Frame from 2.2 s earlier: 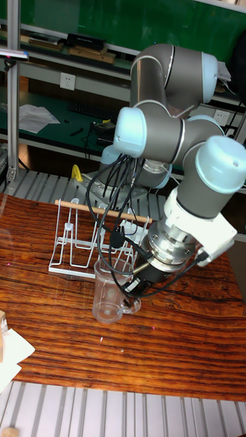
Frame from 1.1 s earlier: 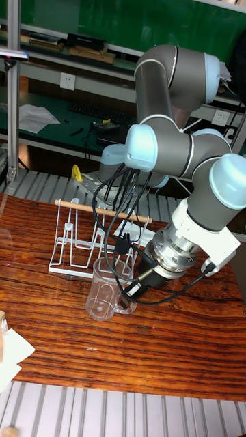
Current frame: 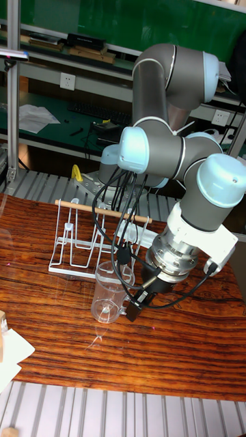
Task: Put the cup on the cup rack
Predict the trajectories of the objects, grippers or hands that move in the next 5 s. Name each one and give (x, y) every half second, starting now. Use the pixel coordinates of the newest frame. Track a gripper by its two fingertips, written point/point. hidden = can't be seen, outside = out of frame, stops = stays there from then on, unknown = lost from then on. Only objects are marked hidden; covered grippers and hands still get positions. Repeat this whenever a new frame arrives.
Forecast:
black two-finger gripper: (130, 319)/(130, 299) (131, 320)/(132, 300) (133, 321)/(134, 300) (132, 322)/(133, 301) (129, 322)/(130, 301) (125, 322)/(128, 301) (122, 322)/(125, 301) (118, 322)/(122, 302) (119, 317)/(124, 298) (122, 307)/(127, 291) (124, 300)/(130, 286)

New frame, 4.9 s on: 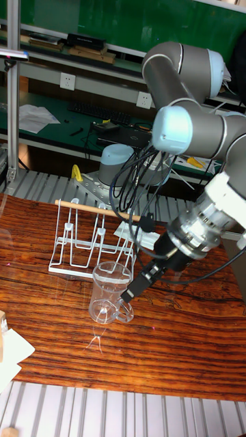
black two-finger gripper: (124, 300)/(130, 286) (120, 298)/(128, 284) (116, 295)/(126, 282) (112, 293)/(123, 281) (110, 294)/(122, 281) (109, 295)/(121, 282) (107, 296)/(119, 283) (103, 294)/(116, 281) (116, 290)/(128, 278) (141, 283)/(151, 274) (143, 290)/(153, 280)

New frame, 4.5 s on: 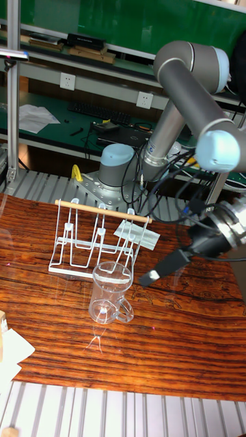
black two-finger gripper: (141, 283)/(151, 274) (143, 290)/(153, 280) (145, 296)/(154, 285) (145, 302)/(154, 291) (142, 305)/(151, 294) (141, 308)/(150, 296) (140, 309)/(150, 297) (139, 307)/(149, 295) (137, 305)/(147, 294) (136, 303)/(146, 292) (142, 304)/(151, 293)

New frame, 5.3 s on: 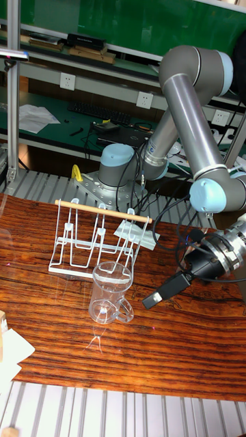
black two-finger gripper: (145, 305)/(154, 294) (141, 309)/(149, 297) (138, 313)/(145, 301) (135, 317)/(140, 304) (131, 317)/(137, 305) (128, 317)/(134, 305) (125, 317)/(131, 306) (123, 317)/(128, 306) (121, 317)/(127, 307) (120, 316)/(125, 309) (120, 316)/(123, 311)

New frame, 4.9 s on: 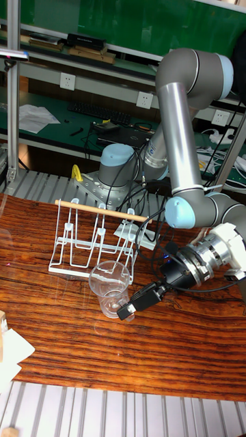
clear plastic cup with handle: (111, 290) (115, 290) (118, 289) (122, 288) (129, 287) (137, 287) (145, 287) (166, 285) (181, 284) (190, 280) (200, 274)
black two-finger gripper: (120, 316)/(123, 311) (122, 317)/(125, 311) (125, 317)/(128, 312) (131, 317)/(133, 311) (137, 316)/(139, 310) (144, 315)/(146, 310) (151, 315)/(152, 309) (168, 311)/(169, 305) (181, 308)/(181, 303) (187, 305)/(188, 300) (195, 299)/(196, 293)

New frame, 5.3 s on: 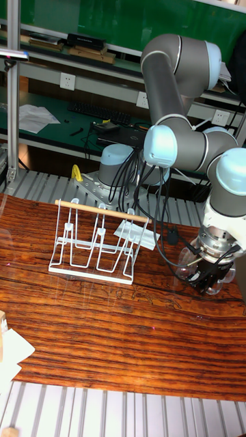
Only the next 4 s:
clear plastic cup with handle: (206, 270) (208, 268) (208, 271) (207, 278) (213, 275) (224, 258) (231, 242) (228, 231) (225, 221)
black two-finger gripper: (200, 293)/(201, 288) (202, 292)/(203, 287) (201, 296)/(203, 291) (200, 302)/(201, 297) (206, 300)/(207, 295) (221, 281)/(222, 276) (229, 265)/(230, 259) (224, 256)/(224, 251) (218, 247)/(219, 242)

